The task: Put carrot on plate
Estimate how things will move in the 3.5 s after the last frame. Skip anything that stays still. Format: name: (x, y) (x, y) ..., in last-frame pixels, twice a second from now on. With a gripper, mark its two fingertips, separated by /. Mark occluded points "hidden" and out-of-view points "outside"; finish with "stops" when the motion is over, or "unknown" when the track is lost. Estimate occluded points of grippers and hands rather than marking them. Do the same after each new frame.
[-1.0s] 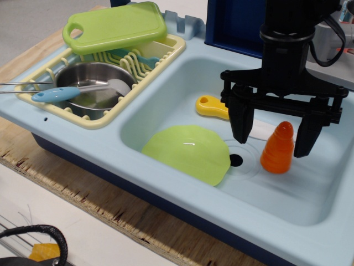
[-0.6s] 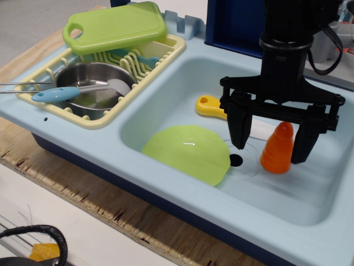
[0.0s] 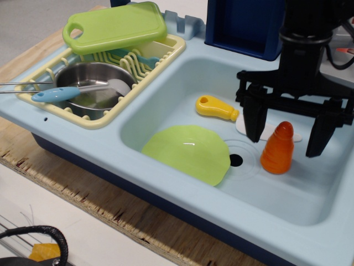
orange toy carrot: (278, 150) (279, 150) (281, 151) (278, 118) (246, 96) (211, 101) (195, 115) (198, 130)
black robot gripper: (255, 141)/(310, 156) (263, 144)/(301, 155) (268, 145)/(294, 152) (265, 113)/(292, 119) (232, 93)/(258, 96) (196, 98)/(221, 99) (181, 111)/(205, 112) (184, 126)/(207, 127)

